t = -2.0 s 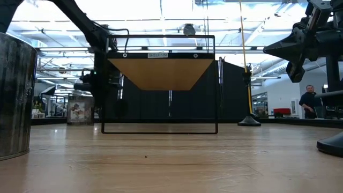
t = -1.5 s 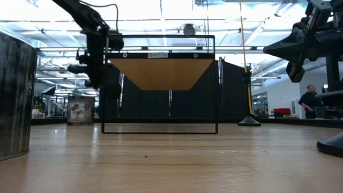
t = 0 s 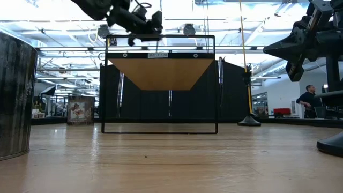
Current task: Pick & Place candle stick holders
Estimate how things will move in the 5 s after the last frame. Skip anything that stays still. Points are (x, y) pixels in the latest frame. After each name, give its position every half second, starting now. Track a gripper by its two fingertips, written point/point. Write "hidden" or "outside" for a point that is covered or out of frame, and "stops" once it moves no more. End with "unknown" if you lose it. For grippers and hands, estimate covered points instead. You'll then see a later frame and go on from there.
black candlestick holder: (157, 37) (159, 47) (158, 57) (154, 62) stops
robot's left gripper: (161, 38)/(162, 38) (165, 49)/(165, 49) (160, 56)/(161, 55) (160, 60)/(162, 59) (158, 64)/(162, 62) (153, 63)/(161, 60) (153, 57)/(161, 53) (150, 46)/(158, 42) (143, 24)/(150, 17) (121, 21)/(127, 12) (110, 29)/(116, 19)
robot's right gripper: (263, 52)/(263, 52) (263, 52)/(263, 52) (263, 52)/(263, 52) (263, 52)/(263, 52) (263, 52)/(263, 52) (263, 52)/(263, 52) (263, 52)/(263, 52) (263, 52)/(263, 52) (263, 52)/(263, 52) (261, 44)/(261, 44) (262, 30)/(262, 30)

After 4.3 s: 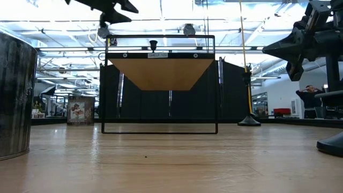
robot's left gripper: (131, 20)/(138, 11) (109, 28)/(116, 18) (108, 37)/(111, 26) (99, 49)/(99, 36) (96, 53)/(96, 40) (91, 54)/(90, 41) (88, 60)/(89, 48) (87, 62)/(88, 51) stops
robot's right gripper: (262, 52)/(262, 52) (262, 30)/(262, 30) (262, 30)/(262, 30) (256, 19)/(256, 19) (245, 14)/(245, 14) (251, 30)/(251, 30) (247, 48)/(250, 48) (248, 62)/(254, 63) (247, 70)/(253, 72) (246, 76)/(252, 77) (246, 76)/(251, 78)

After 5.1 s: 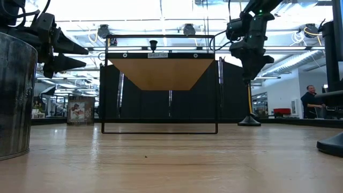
black candlestick holder: (249, 100) (249, 100) (249, 100) (248, 86) (247, 72) (244, 58) (229, 44) (211, 41) (198, 45) (191, 49) (189, 51)
robot's left gripper: (87, 64)/(88, 52) (87, 64)/(88, 52) (87, 64)/(88, 52) (87, 64)/(88, 52) (87, 64)/(88, 51) (87, 64)/(88, 51) (87, 64)/(88, 51) (87, 64)/(88, 51) (87, 64)/(88, 51) (87, 62)/(89, 47) (89, 45)/(89, 28)
robot's right gripper: (246, 77)/(251, 79) (250, 82)/(254, 84) (251, 83)/(251, 83) (255, 80)/(256, 80) (257, 59)/(258, 59) (251, 38)/(251, 38) (238, 24)/(239, 24) (219, 21)/(219, 22) (210, 27)/(211, 27) (201, 32)/(201, 33) (197, 39)/(198, 40)

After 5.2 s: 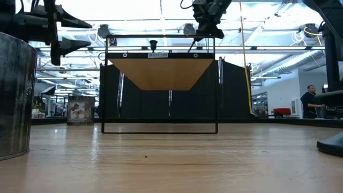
black candlestick holder: (189, 51) (189, 51) (191, 52) (190, 54) (189, 55) (188, 57) (188, 57) (187, 57) (185, 58) (179, 60) (174, 62)
robot's left gripper: (92, 42)/(93, 26) (112, 37)/(117, 25) (117, 43)/(123, 31) (116, 45)/(122, 35) (116, 46)/(122, 35) (116, 46)/(122, 35) (115, 47)/(122, 37) (116, 47)/(122, 37) (116, 47)/(122, 37) (116, 47)/(122, 37) (114, 49)/(121, 39)
robot's right gripper: (197, 39)/(198, 39) (197, 39)/(198, 39) (199, 41)/(199, 41) (200, 41)/(200, 42) (197, 42)/(198, 43) (195, 45)/(195, 46) (195, 45)/(196, 45) (195, 45)/(196, 45) (191, 41)/(192, 43) (184, 38)/(186, 40) (181, 33)/(183, 35)

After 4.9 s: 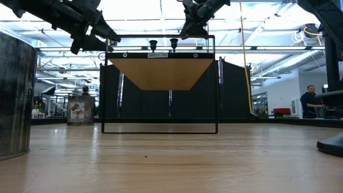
robot's left gripper: (114, 49)/(121, 39) (113, 48)/(119, 38) (107, 39)/(111, 28) (96, 36)/(96, 23) (87, 39)/(83, 23) (85, 44)/(81, 29) (83, 41)/(75, 23) (82, 40)/(74, 22) stops
robot's right gripper: (181, 35)/(183, 37) (196, 12)/(196, 14) (207, 1)/(207, 1) (229, 14)/(229, 14) (253, 2)/(253, 2) outside outside outside outside outside outside

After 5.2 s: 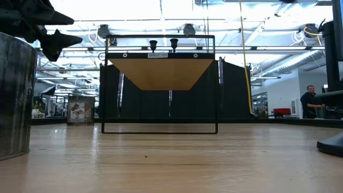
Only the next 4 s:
black candlestick holder: (332, 144) (332, 141) (332, 134) (332, 123) (331, 111) (312, 93) (297, 72) (301, 55) (260, 38)
robot's right gripper: outside outside outside/(330, 18) (337, 4)/(334, 8) (322, 7)/(321, 8) outside outside outside outside

